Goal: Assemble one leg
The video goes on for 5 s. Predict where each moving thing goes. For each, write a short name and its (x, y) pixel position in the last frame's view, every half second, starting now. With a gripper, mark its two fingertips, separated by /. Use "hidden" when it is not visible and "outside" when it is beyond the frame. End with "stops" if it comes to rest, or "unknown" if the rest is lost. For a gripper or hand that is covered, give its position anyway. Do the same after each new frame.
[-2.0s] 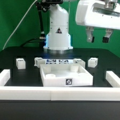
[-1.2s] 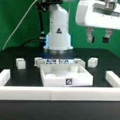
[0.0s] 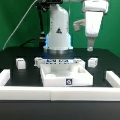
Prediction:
white square tabletop: (65, 74) (65, 74) (65, 74) (65, 74) (65, 74) (65, 75) (67, 75) (69, 76) (81, 77) (84, 78) (86, 79)
gripper: (90, 51)/(90, 50) (85, 59)/(80, 55) (80, 60)/(74, 56) (66, 65)/(61, 60) (67, 71)/(63, 65) (66, 69)/(64, 67) (65, 68)/(65, 68) (68, 68)/(67, 68) (80, 71)/(80, 70) (87, 73)/(87, 72) (88, 73)/(87, 72)

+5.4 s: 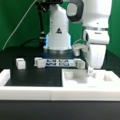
gripper: (90, 74)/(89, 73) (90, 75)/(89, 72) (90, 76)/(88, 71) (90, 70)/(89, 66) (87, 59)/(87, 56) (83, 59)/(91, 57) (80, 59)/(94, 58) (81, 58)/(97, 58) (83, 57)/(97, 59) (82, 58)/(97, 59) (82, 58)/(96, 59)

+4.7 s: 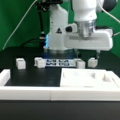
white table leg with tags: (93, 62) (93, 62) (93, 62) (93, 62) (93, 62) (92, 62) (90, 62) (90, 55) (91, 51) (91, 54) (96, 52)
gripper: (81, 58)/(96, 59) (83, 58)/(97, 59) (83, 56)/(98, 58) (85, 58)/(99, 61) (85, 61)/(99, 63) (88, 61)/(96, 63) (89, 62)/(95, 63) (88, 54)/(95, 55) (90, 51)/(97, 52) (88, 53)/(95, 53) (92, 49)/(100, 49)

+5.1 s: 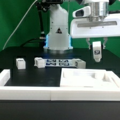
white table leg with tags: (97, 51) (102, 50) (104, 48) (105, 49) (105, 52) (104, 55) (106, 64) (109, 67) (110, 70) (109, 72) (108, 72)
gripper: (93, 49)/(101, 49) (100, 46)/(108, 45) (100, 46)/(107, 45) (100, 45)/(108, 45) (101, 46)/(110, 46) (100, 51)/(108, 52) (103, 62)/(111, 62) (105, 64)/(113, 64) (106, 68)/(114, 68) (106, 69)/(114, 69) (101, 69)/(118, 69)

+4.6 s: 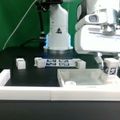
gripper: (105, 69)/(115, 69) (101, 69)/(119, 69) (100, 66)/(119, 67) (99, 66)/(117, 65) (102, 65)/outside (101, 66)/(119, 64) (103, 65)/(114, 64) (105, 65)/(115, 65) (106, 65)/(116, 66) (106, 65)/(113, 67) (104, 64)/(116, 68)

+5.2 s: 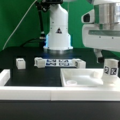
gripper: (102, 63)/outside (100, 66)/outside (102, 67)/outside (106, 67)/outside (106, 66)/(117, 67) (105, 66)/(114, 68) (107, 66)/(111, 68) (107, 66)/(112, 69) (103, 65)/outside (102, 66)/outside (100, 68)/outside

